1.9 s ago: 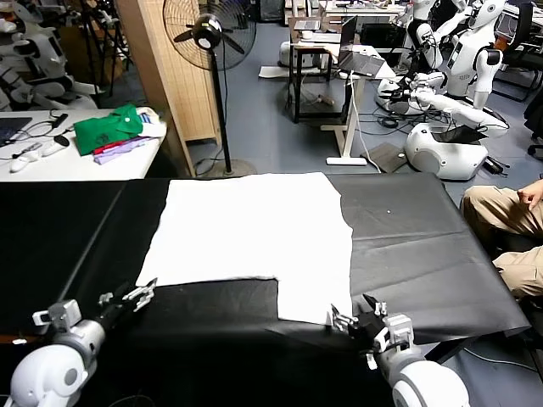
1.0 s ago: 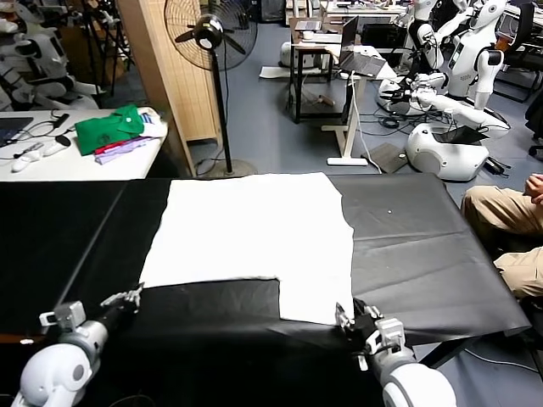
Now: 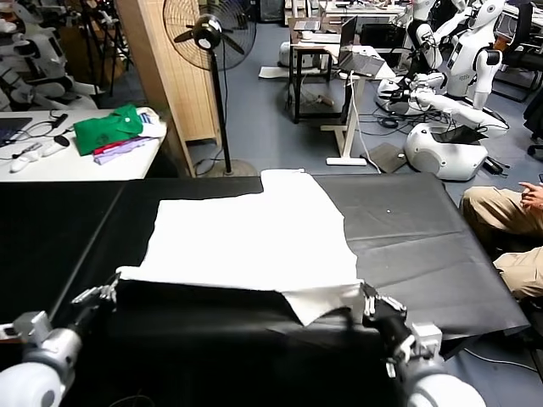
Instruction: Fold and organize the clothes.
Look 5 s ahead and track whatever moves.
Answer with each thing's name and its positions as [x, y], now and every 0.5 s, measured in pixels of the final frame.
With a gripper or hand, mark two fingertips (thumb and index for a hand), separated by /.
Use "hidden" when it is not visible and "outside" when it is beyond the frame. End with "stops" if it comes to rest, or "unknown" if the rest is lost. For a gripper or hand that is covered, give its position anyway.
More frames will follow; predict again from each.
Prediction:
white T-shirt with logo: [255, 242] [253, 236] [253, 232] [253, 232] [253, 232] [251, 237] [254, 258] [251, 267] stops
human hand: [520, 184]/[521, 200] [522, 186]/[521, 201] [524, 187]/[523, 202] [524, 188]/[524, 201] [524, 189]/[524, 202] [524, 189]/[524, 202] [523, 190]/[524, 203] [526, 188]/[526, 201] [530, 176]/[531, 189] stops
robot's left gripper: [120, 273]/[123, 273] [129, 254]/[132, 254] [131, 243]/[134, 243] [120, 251]/[150, 249] [132, 272]/[152, 269] [133, 270]/[135, 270] [131, 290]/[134, 291] [111, 310]/[130, 313] [109, 259]/[144, 258] [142, 229]/[172, 228] [146, 232]/[173, 230]
robot's right gripper: [360, 268]/[358, 269] [343, 241]/[340, 242] [335, 226]/[332, 228] [353, 251]/[323, 261] [343, 266]/[325, 271] [346, 277]/[344, 277] [359, 303]/[356, 304] [376, 300]/[348, 307] [374, 224]/[342, 231] [348, 199]/[321, 203] [330, 194]/[305, 197]

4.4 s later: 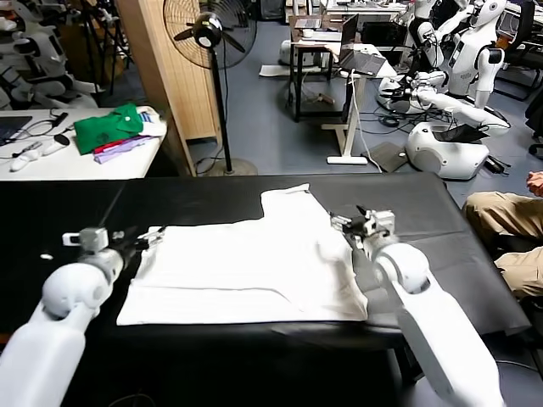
white T-shirt with logo: [251, 267] [251, 267] [251, 267] [251, 267] [252, 265] [246, 272] [245, 282] stops
human hand: [529, 176]/[529, 188] [529, 176]/[529, 189] [529, 177]/[529, 190] [529, 178]/[529, 191] [529, 178]/[529, 191] [528, 177]/[528, 190] [528, 178]/[529, 191] [528, 178]/[528, 191] [528, 186]/[528, 199] [528, 198]/[531, 210] [533, 202]/[535, 213]
robot's left gripper: [137, 229]/[167, 229] [145, 231]/[173, 231] [146, 232]/[172, 231] [153, 229]/[156, 228] [149, 224]/[151, 224] [139, 227]/[142, 227] [128, 253]/[130, 253] [128, 278]/[131, 278] [112, 275]/[142, 276] [126, 257]/[156, 254] [132, 255]/[159, 250]
robot's right gripper: [353, 202]/[325, 207] [333, 194]/[308, 198] [321, 198]/[303, 200] [313, 202]/[311, 202] [315, 188]/[313, 189] [330, 211]/[328, 211] [336, 238]/[333, 239] [337, 268]/[334, 269] [362, 253]/[333, 261] [356, 233]/[327, 236] [343, 240]/[322, 241]

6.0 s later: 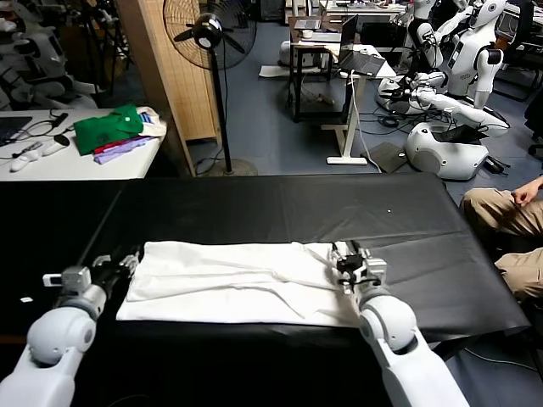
white T-shirt with logo: [245, 283] [245, 283] [248, 283] [219, 281] [203, 280] [226, 280] [238, 280] stops
human hand: [512, 194]/[520, 208] [511, 197]/[519, 212] [509, 198]/[520, 215] [509, 201]/[519, 217] [507, 203]/[518, 219] [507, 203]/[516, 219] stops
robot's left gripper: [127, 247]/[139, 247] [122, 272]/[152, 268] [135, 285]/[156, 283] [125, 277]/[128, 277] [111, 263]/[114, 264] [228, 265]/[231, 265] [268, 262]/[271, 262] [270, 260]/[301, 265] [203, 254]/[236, 260] [190, 260]/[224, 264] [173, 265]/[203, 264]
robot's right gripper: [350, 240]/[333, 241] [363, 238]/[331, 240] [364, 238]/[331, 241] [363, 236]/[330, 239] [364, 242]/[331, 244] [372, 246]/[339, 247] [367, 246]/[334, 248] [341, 236]/[310, 242] [271, 241]/[244, 260] [295, 236]/[269, 253] [342, 230]/[310, 240]

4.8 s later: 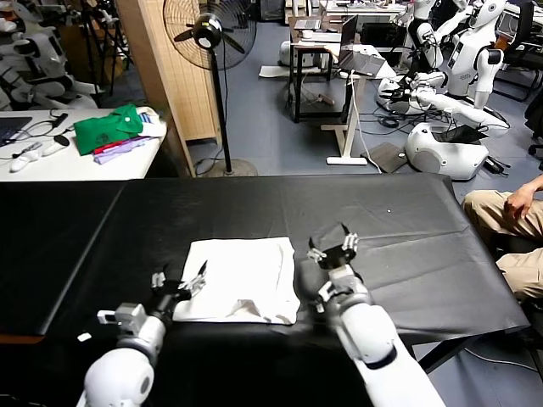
white T-shirt with logo: [238, 281] [238, 281] [238, 281] [229, 279] [175, 269] [126, 258] [178, 273] [213, 277] [224, 272] [235, 266] [235, 266]
robot's left gripper: [182, 260]/[214, 262] [175, 274]/[201, 268] [185, 277]/[205, 265] [193, 271]/[195, 270] [146, 252]/[150, 253] [85, 222]/[89, 224] [207, 254]/[210, 255] [255, 248]/[288, 263] [224, 249]/[259, 264] [203, 254]/[238, 267] [183, 258]/[218, 266]
robot's right gripper: [335, 222]/[306, 235] [339, 242]/[307, 251] [337, 247]/[305, 256] [337, 250]/[304, 259] [343, 254]/[311, 262] [340, 251]/[308, 259] [340, 260]/[308, 267] [314, 265]/[284, 269] [280, 262]/[257, 266] [276, 238]/[274, 240] [320, 231]/[291, 247]

